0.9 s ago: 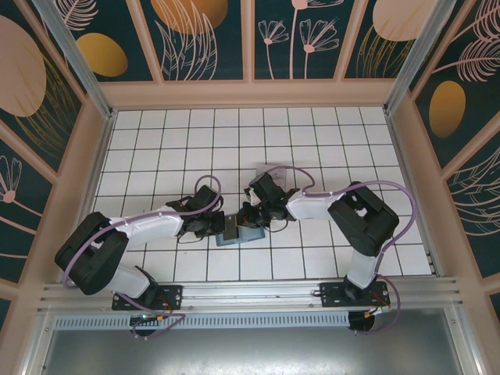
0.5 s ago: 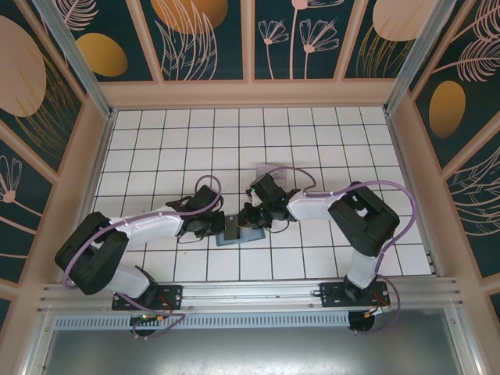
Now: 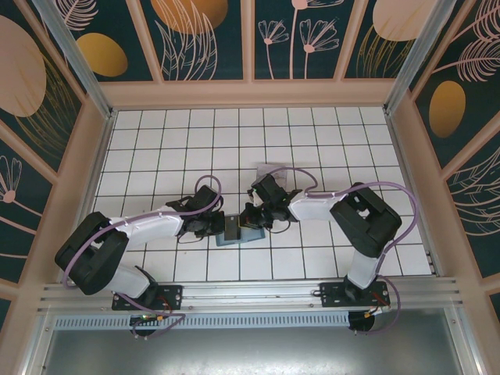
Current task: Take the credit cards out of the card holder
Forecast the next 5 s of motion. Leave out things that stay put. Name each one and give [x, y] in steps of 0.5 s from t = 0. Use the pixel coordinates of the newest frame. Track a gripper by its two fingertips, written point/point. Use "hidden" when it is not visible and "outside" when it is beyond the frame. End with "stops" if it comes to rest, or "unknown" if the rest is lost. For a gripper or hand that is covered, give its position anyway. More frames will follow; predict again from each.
black credit card: [233, 227] [233, 227] [233, 227] [240, 224] [247, 219] [253, 199] [265, 183] [268, 183] [270, 188] [270, 191] [270, 192]
robot's left gripper: [220, 228]/[221, 228] [221, 228]/[222, 228] [221, 228]/[222, 228] [221, 228]/[222, 228] [216, 229]/[217, 229] [215, 222]/[216, 222] stops
robot's right gripper: [241, 224]/[241, 225] [238, 224]/[241, 225] [238, 225]/[239, 225] [241, 223]/[242, 223] [251, 218]/[251, 218] [256, 199]/[256, 199] [269, 179]/[269, 178] [275, 183]/[276, 183] [270, 183]/[270, 182] [271, 190]/[271, 190] [271, 192]/[272, 189]

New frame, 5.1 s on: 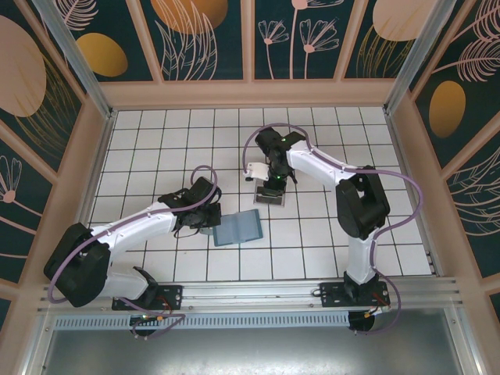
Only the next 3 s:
robot's left gripper: [214, 218]/[216, 218] [208, 213]/[215, 213] [177, 195]/[205, 190] [144, 176]/[171, 168] [118, 183]/[144, 170] [126, 174]/[153, 166] [131, 172]/[159, 167]
robot's right gripper: [271, 191]/[271, 189] [269, 180]/[271, 173] [289, 170]/[310, 153] [321, 175]/[347, 173] [331, 165]/[358, 168] [339, 168]/[365, 173] [338, 167]/[365, 171]

